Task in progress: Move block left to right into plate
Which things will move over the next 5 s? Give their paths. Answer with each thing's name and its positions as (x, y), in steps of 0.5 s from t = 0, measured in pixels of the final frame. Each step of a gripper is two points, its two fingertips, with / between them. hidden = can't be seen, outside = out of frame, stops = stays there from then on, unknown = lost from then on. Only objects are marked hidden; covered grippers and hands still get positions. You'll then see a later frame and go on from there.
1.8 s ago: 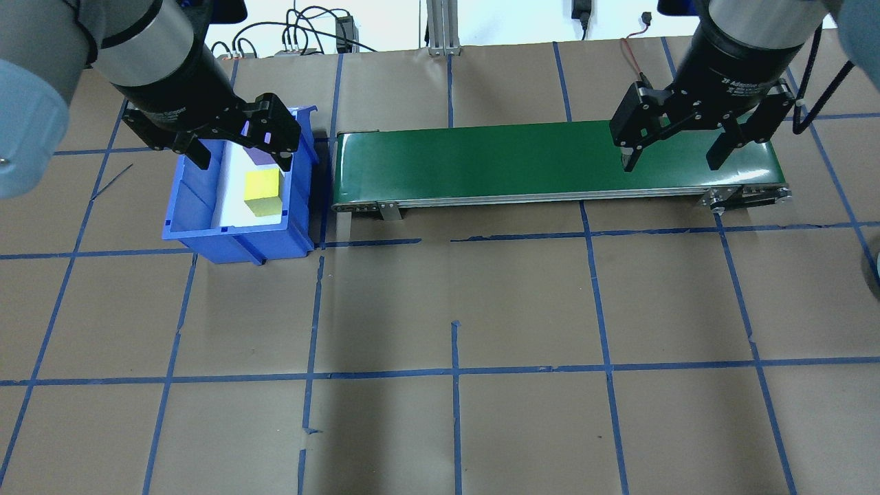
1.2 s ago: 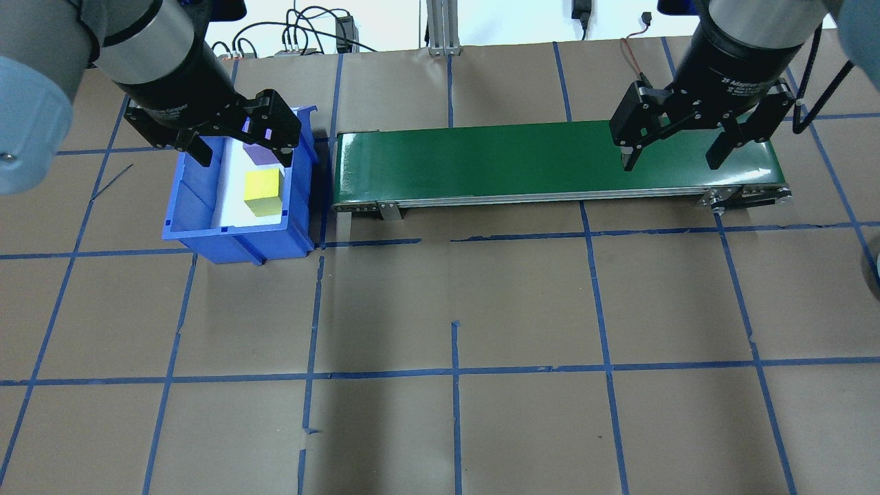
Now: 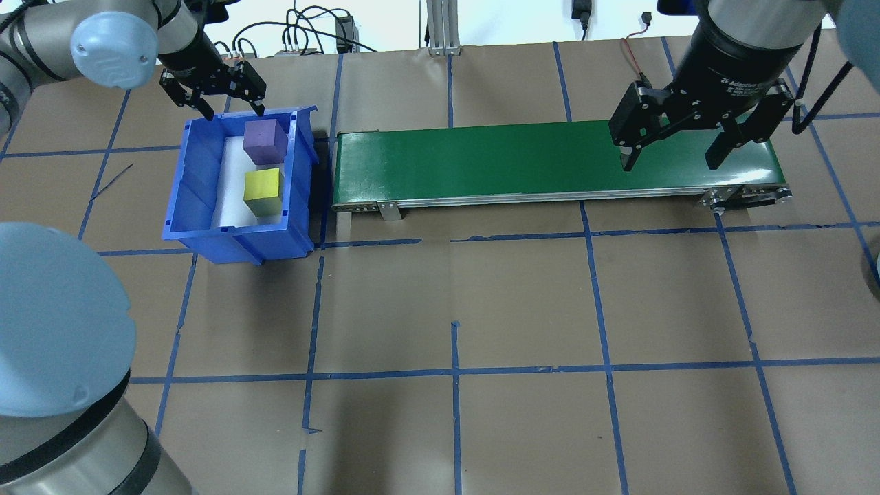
purple block: (264, 142) (264, 142) (261, 142) (249, 125) (278, 116) (351, 136) (380, 155) (399, 159) (422, 159) (439, 159) (457, 158)
robot's left gripper: (212, 115)/(260, 112) (234, 132)/(278, 131) (254, 145)/(276, 144) (248, 130)/(267, 130) (251, 107)/(274, 107) (352, 134)/(374, 135) (364, 156)/(412, 158) (354, 140)/(405, 143) (271, 119)/(322, 125) (233, 136)/(270, 158) (236, 151)/(256, 186)

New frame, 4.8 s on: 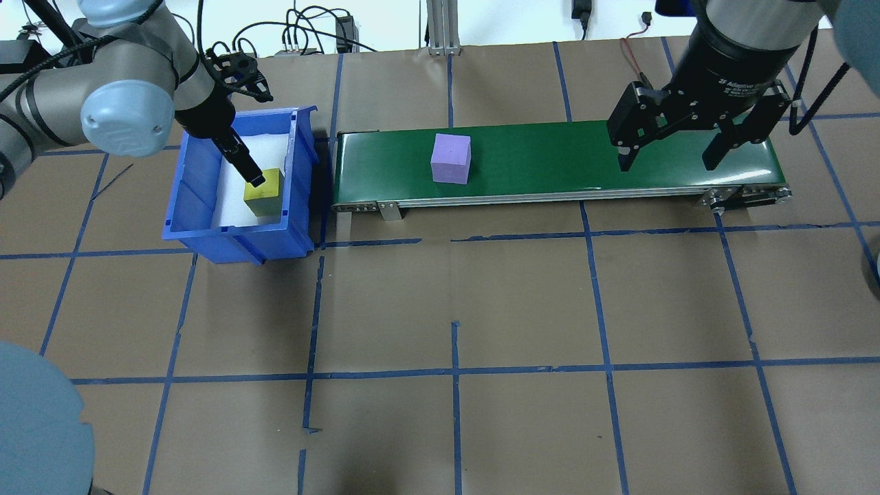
purple block: (451, 158) (470, 158) (477, 157) (497, 157) (526, 155) (545, 154) (565, 153) (584, 152) (602, 151) (621, 151) (640, 149)
yellow block: (263, 193) (263, 193) (263, 193) (263, 193) (262, 190) (258, 166) (279, 143) (343, 156) (387, 170) (401, 168) (422, 163)
robot's left gripper: (235, 149)/(259, 181) (237, 157)/(250, 196) (244, 165)/(254, 204) (252, 171)/(261, 208) (266, 188)/(271, 208) (254, 162)/(266, 181) (251, 115)/(275, 127) (331, 136)/(355, 141) (369, 165)/(415, 175) (371, 152)/(420, 158) (343, 117)/(401, 123)
robot's right gripper: (625, 165)/(704, 165) (624, 166)/(703, 165) (624, 166)/(703, 165) (623, 166)/(702, 165) (623, 166)/(702, 165) (626, 161)/(705, 161) (699, 117)/(775, 128) (773, 110)/(837, 119) (775, 117)/(831, 124) (751, 111)/(801, 121) (731, 109)/(776, 123)

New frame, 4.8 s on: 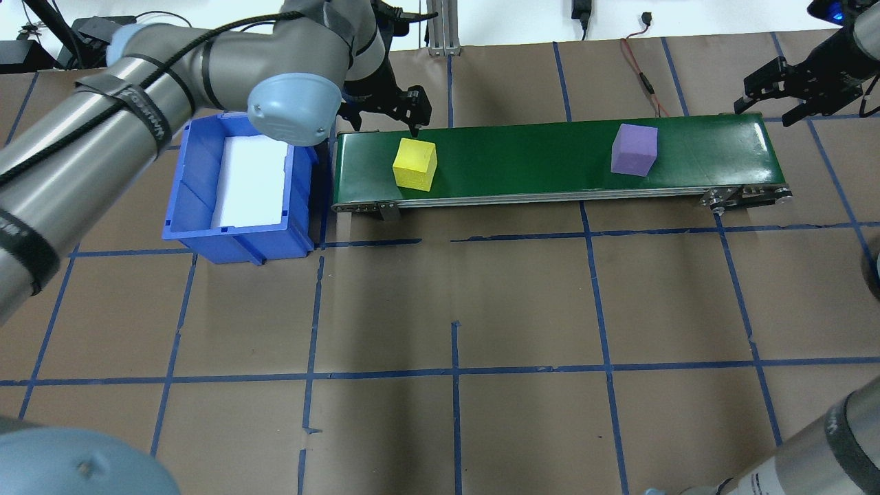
purple block: (634, 150) (654, 149) (673, 147) (688, 147) (711, 146) (746, 148) (810, 161) (851, 169) hidden hidden hidden
yellow block: (415, 164) (435, 162) (455, 162) (470, 161) (491, 159) (512, 159) (532, 158) (551, 157) (570, 156) (589, 155) (607, 154)
robot's left gripper: (362, 127)/(415, 133) (270, 108)/(340, 112) (230, 157)/(304, 158) (223, 177)/(297, 179) (204, 176)/(277, 176) (179, 172)/(252, 173) (176, 169)/(248, 169) (176, 169)/(248, 169) (175, 167)/(248, 167) (167, 163)/(241, 163) (162, 162)/(236, 163)
robot's right gripper: (737, 110)/(783, 122) (724, 109)/(767, 124) (711, 109)/(750, 128) (707, 114)/(746, 133) (702, 121)/(741, 140) (714, 138)/(733, 145) (756, 147)/(775, 149) outside outside outside (875, 178)/outside

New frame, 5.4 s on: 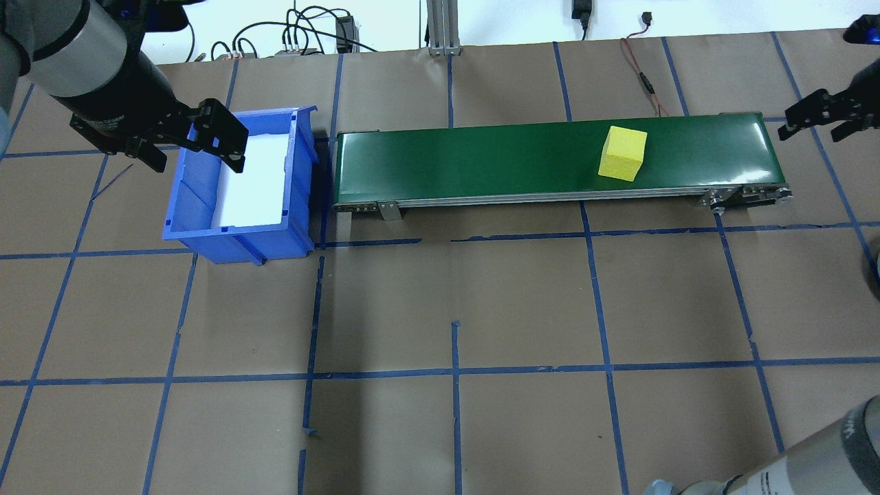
yellow block: (622, 153) (641, 152) (659, 151) (675, 151) (699, 151) (735, 159) (817, 177) hidden hidden hidden hidden
robot's right gripper: (783, 136)/(833, 138) (712, 97)/(758, 114) (687, 97)/(732, 117) (677, 115)/(722, 134) (677, 145)/(699, 152) (710, 161)/(727, 163) (829, 197)/(850, 197) outside outside outside outside

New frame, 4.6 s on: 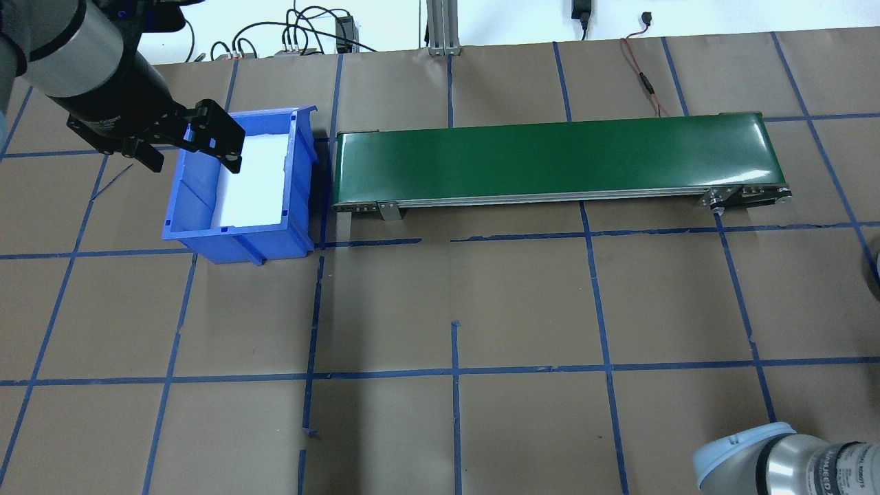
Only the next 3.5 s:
robot's right gripper: outside outside outside (749, 195)/(823, 195) (635, 156)/(712, 159) (615, 143)/(692, 148) stops

